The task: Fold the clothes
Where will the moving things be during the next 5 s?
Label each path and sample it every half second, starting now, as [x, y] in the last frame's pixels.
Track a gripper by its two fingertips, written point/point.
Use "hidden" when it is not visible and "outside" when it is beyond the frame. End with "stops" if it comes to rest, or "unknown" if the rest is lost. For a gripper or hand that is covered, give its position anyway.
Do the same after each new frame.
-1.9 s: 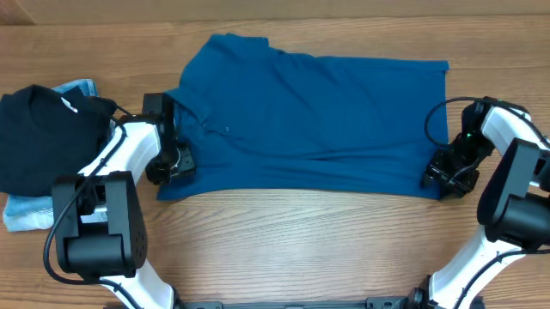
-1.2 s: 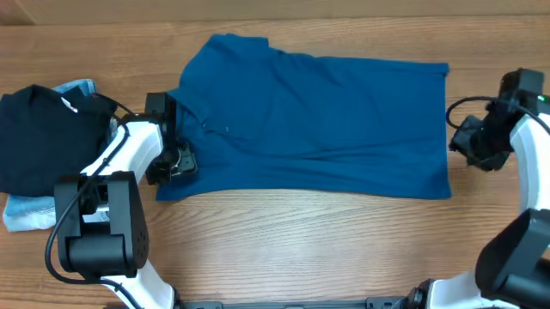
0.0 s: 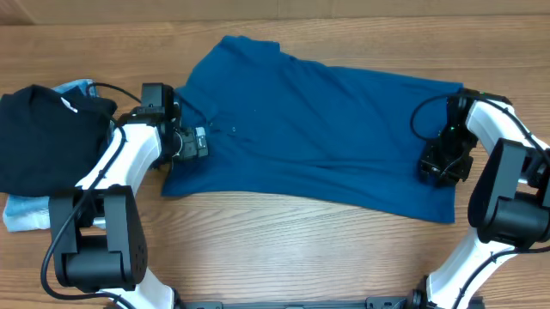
blue shirt: [308, 130] [308, 133] [308, 136] [305, 139] [300, 142] stops
robot's left gripper: [165, 158]/[203, 149] [172, 135]/[199, 131] [182, 160]/[193, 158] [163, 183]/[187, 178] [170, 99]/[209, 94] [191, 60]/[224, 60] [198, 63]/[227, 67] [214, 74]/[215, 74] [200, 90]/[200, 90] stops
robot's right gripper: [424, 182]/[437, 187] [424, 182]/[437, 187] [419, 181]/[446, 192] [427, 156]/[456, 168] [428, 99]/[455, 111] [422, 100]/[451, 112] [422, 102]/[451, 114] [426, 103]/[454, 114] [429, 89]/[453, 98] [432, 79]/[451, 89] [437, 89]/[437, 89]

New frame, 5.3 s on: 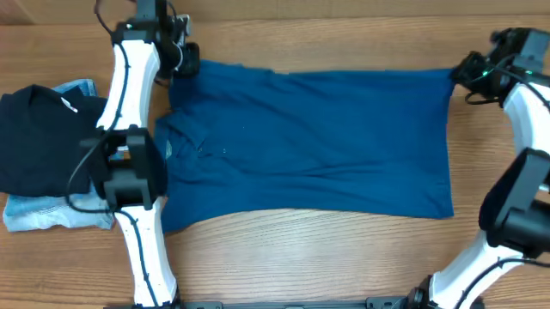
blue shirt: [300, 142] [300, 149] [301, 158] [301, 163] [301, 163] [301, 164] [300, 165] [297, 166] stops
robot's left gripper: [194, 68]/[195, 68] [182, 82]/[182, 82] [185, 100]/[186, 100] [183, 119]/[188, 118] [179, 116]/[194, 113] [194, 133]/[208, 133] [174, 145]/[175, 145] [171, 142]/[171, 142] [171, 142]/[172, 142] [169, 146]/[170, 146] [158, 147]/[158, 147]
robot's right gripper: [459, 70]/[459, 70] [461, 113]/[462, 113] [472, 132]/[472, 132] [468, 145]/[468, 145] [466, 150]/[467, 150] [464, 148]/[468, 152] [464, 148]/[469, 152] [430, 161]/[435, 164] [420, 155]/[431, 162] [427, 158]/[427, 158] [430, 162]/[430, 162]

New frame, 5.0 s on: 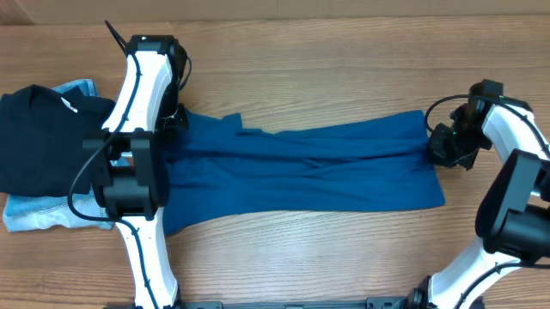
robot's left gripper: [158, 147]/[159, 147] [154, 151]/[164, 150] [166, 152]/[178, 151] [168, 116]/[193, 114] [174, 154]/[192, 152] [189, 172]/[189, 172] [187, 192]/[187, 192] [183, 189]/[191, 188] stops
robot's right gripper: [430, 162]/[430, 162] [429, 163]/[429, 163] [426, 165]/[433, 168] [439, 143]/[452, 149] [439, 144]/[452, 151] [439, 145]/[452, 152] [439, 145]/[446, 149] [316, 119]/[317, 119] [284, 173]/[285, 173] [267, 139]/[267, 139] [252, 160]/[252, 160]

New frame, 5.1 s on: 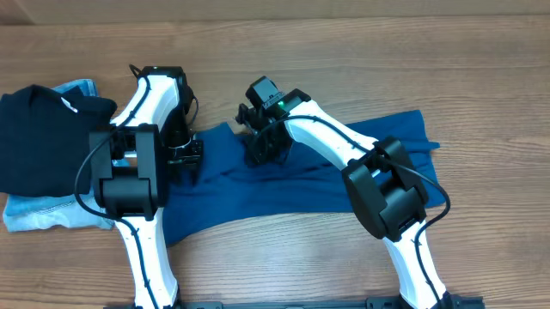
robot's left gripper: [181, 187]/[194, 185] [178, 186]/[197, 184] [178, 186]/[198, 184] [178, 186]/[198, 184] [178, 186]/[198, 184] [178, 186]/[198, 183] [179, 183]/[199, 180] [179, 181]/[202, 178] [192, 162]/[214, 155] [194, 161]/[214, 154] [184, 131]/[211, 124]
robot's right gripper: [254, 165]/[254, 165] [251, 160]/[251, 160] [254, 151]/[254, 151] [257, 173]/[258, 173] [249, 156]/[250, 155] [253, 172]/[255, 171] [346, 102]/[349, 102] [378, 157]/[384, 159] [397, 150]/[403, 154] [422, 132]/[428, 136] [454, 122]/[464, 130]

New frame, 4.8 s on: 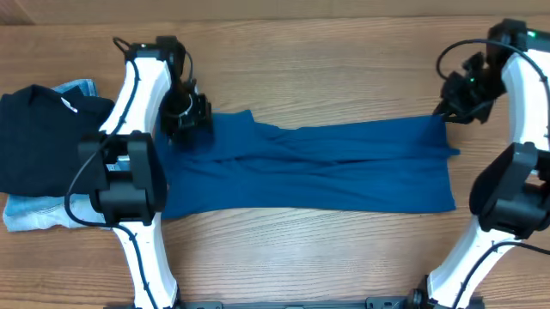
blue shirt: [302, 167] [302, 167] [302, 167] [302, 167] [315, 162] [336, 160] [296, 158] stops
robot's left gripper: [190, 139]/[213, 132] [181, 131]/[209, 125] stops
robot's right gripper: [435, 115]/[442, 120] [437, 145]/[449, 154] [430, 149]/[459, 165] [427, 162]/[429, 163] [449, 151]/[450, 151] [461, 133]/[461, 133] [325, 135]/[325, 135] [325, 144]/[332, 144] [352, 154]/[359, 154] [319, 175]/[323, 175] [302, 183]/[307, 182]

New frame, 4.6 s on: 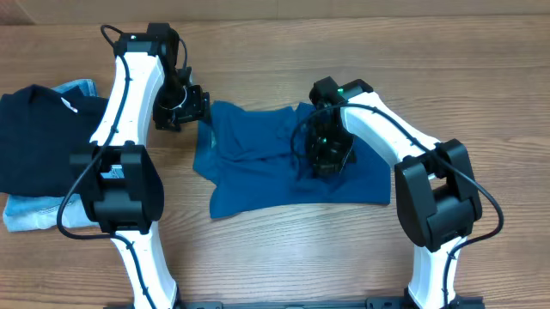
blue shirt: [293, 158] [293, 158] [293, 158] [293, 158] [293, 158] [293, 158] [293, 158] [293, 158] [279, 155] [253, 151] [236, 147]
robot's left gripper: [182, 131]/[211, 124] [181, 131]/[211, 124] [181, 131]/[211, 124] [181, 131]/[211, 124] [181, 133]/[211, 126] [180, 133]/[212, 126] [178, 132]/[215, 123] [187, 140]/[220, 138] [207, 152]/[225, 153] [201, 149]/[202, 149] [157, 115]/[158, 114]
robot's right gripper: [316, 180]/[320, 179] [307, 180]/[312, 179] [322, 142]/[331, 140] [310, 162]/[319, 160] [277, 179]/[285, 177] [309, 143]/[323, 140] [363, 160]/[380, 161] [361, 164]/[377, 165] [361, 164]/[377, 166] [362, 164]/[378, 165] [378, 134]/[397, 136]

